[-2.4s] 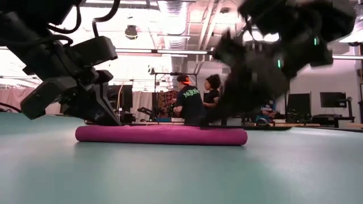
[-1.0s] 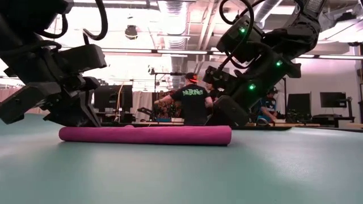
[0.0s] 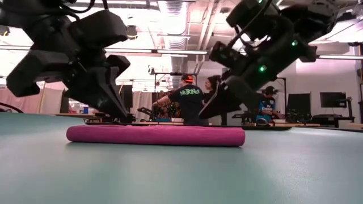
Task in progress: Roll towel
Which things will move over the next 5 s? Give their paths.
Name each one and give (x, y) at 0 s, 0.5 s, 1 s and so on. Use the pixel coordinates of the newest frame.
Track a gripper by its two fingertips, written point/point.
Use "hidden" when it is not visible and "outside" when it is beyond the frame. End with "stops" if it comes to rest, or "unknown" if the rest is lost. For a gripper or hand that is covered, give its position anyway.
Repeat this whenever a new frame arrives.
pink towel: (157, 135) (157, 135) (151, 135) (144, 135) stops
robot's left gripper: (127, 114)/(127, 114) (122, 124)/(122, 124) (103, 139)/(103, 139) (94, 139)/(94, 139) (100, 136)/(100, 136) (102, 134)/(102, 134) (102, 134)/(102, 134) (100, 135)/(100, 135) stops
robot's right gripper: (199, 116)/(200, 114) (203, 130)/(203, 127) (208, 135)/(208, 132) (208, 133)/(208, 131) (224, 97)/(221, 95) (217, 139)/(207, 122) (208, 146)/(200, 127) (209, 152)/(204, 135) (209, 147)/(206, 137) (224, 118)/(206, 96) (212, 159)/(203, 134)

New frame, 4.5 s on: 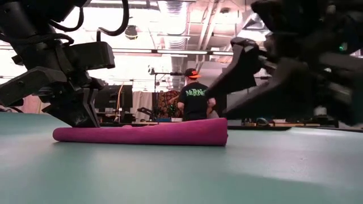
pink towel: (145, 134) (144, 134) (143, 135) (147, 133) (157, 129) (157, 130) (155, 127) (150, 128) (145, 128) stops
robot's left gripper: (99, 136)/(99, 136) (98, 136)/(98, 136) (100, 136)/(100, 136) (115, 111)/(115, 111) (107, 135)/(107, 135) (103, 137)/(103, 137) (102, 138)/(102, 138) (101, 138)/(101, 138) (101, 107)/(101, 107) (88, 90)/(88, 90) (100, 111)/(100, 111)
robot's right gripper: (224, 118)/(206, 96) (212, 159)/(203, 134) (213, 156)/(211, 149) (217, 147)/(217, 147) (225, 126)/(225, 126) (218, 122)/(218, 122) (215, 117)/(215, 117) (214, 129)/(214, 130) (216, 142)/(216, 143) stops

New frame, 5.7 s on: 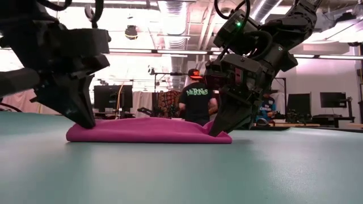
robot's left gripper: (95, 125)/(95, 125) (92, 141)/(92, 141) (86, 143)/(86, 143) (86, 144)/(86, 144) (86, 144)/(86, 144) (104, 91)/(104, 91) (113, 103)/(113, 103) (96, 128)/(96, 128) (91, 134)/(91, 134) (86, 140)/(86, 140) (85, 144)/(85, 144)
robot's right gripper: (217, 143)/(217, 144) (216, 143)/(216, 144) (217, 125)/(218, 128) (206, 84)/(204, 86) (201, 117)/(200, 117) (202, 136)/(202, 136) (203, 138)/(203, 138) (204, 138)/(203, 138) (199, 99)/(198, 99) (219, 94)/(204, 89) (203, 146)/(195, 130)

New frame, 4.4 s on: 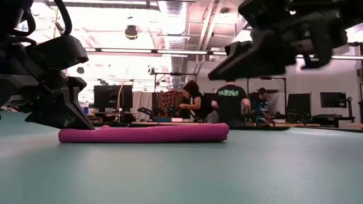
pink towel: (145, 134) (144, 134) (143, 134) (146, 132) (152, 125) (143, 127) (137, 130) (134, 128) (134, 128) (133, 127) (132, 125)
robot's left gripper: (87, 138)/(87, 138) (85, 143)/(85, 143) (83, 145)/(83, 145) (81, 147)/(81, 147) (81, 147)/(81, 147) (74, 149)/(74, 149) (65, 152)/(65, 152) (69, 138)/(69, 138) (83, 101)/(83, 101) (80, 130)/(80, 130) (81, 134)/(81, 134)
robot's right gripper: (220, 76)/(209, 76) (207, 142)/(196, 126) (204, 150)/(199, 140) (207, 144)/(207, 143) (203, 122)/(203, 122) (193, 113)/(193, 113) (184, 128)/(184, 129) (182, 120)/(182, 120) (182, 120)/(182, 120) (183, 119)/(183, 120) (178, 112)/(178, 113)

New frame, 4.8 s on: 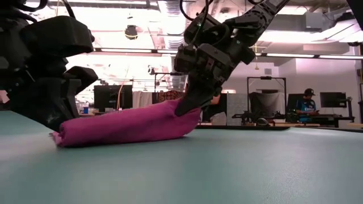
pink towel: (133, 125) (130, 125) (129, 124) (130, 125) (129, 125) (132, 126) (136, 128) (134, 128) (131, 127) (128, 127) (142, 129)
robot's left gripper: (81, 134)/(81, 134) (79, 135)/(79, 135) (88, 137)/(88, 137) (115, 121)/(115, 121) (126, 129)/(126, 129) (132, 138)/(132, 138) (140, 142)/(140, 142) (140, 142)/(140, 142) (139, 141)/(139, 141) (138, 99)/(138, 99) (146, 133)/(146, 133)
robot's right gripper: (177, 111)/(176, 112) (178, 111)/(178, 112) (177, 109)/(177, 110) (178, 111)/(178, 111) (177, 110)/(177, 110) (174, 108)/(174, 108) (188, 120)/(188, 120) (191, 124)/(192, 124) (194, 148)/(194, 149) (196, 147)/(196, 147) (202, 127)/(202, 128)

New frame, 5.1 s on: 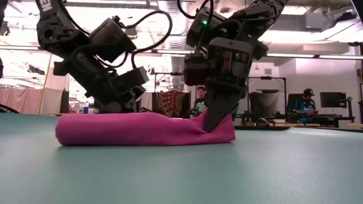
pink towel: (145, 129) (150, 128) (157, 125) (158, 126) (157, 128) (155, 128) (154, 129) (153, 129) (147, 129) (141, 129) (136, 129)
robot's left gripper: (144, 138)/(144, 138) (143, 140)/(143, 140) (144, 139)/(144, 139) (149, 95)/(149, 95) (149, 74)/(149, 74) (132, 74)/(132, 74) (108, 107)/(108, 107) (110, 124)/(110, 124) (109, 125)/(109, 125) (95, 132)/(95, 132) (93, 139)/(93, 139)
robot's right gripper: (205, 128)/(205, 129) (215, 123)/(215, 124) (214, 111)/(214, 112) (210, 111)/(211, 113) (213, 133)/(213, 134) (211, 133)/(212, 134) (209, 135)/(210, 136) (208, 135)/(208, 136) (208, 135)/(209, 136) (204, 133)/(205, 135) (199, 133)/(200, 136)

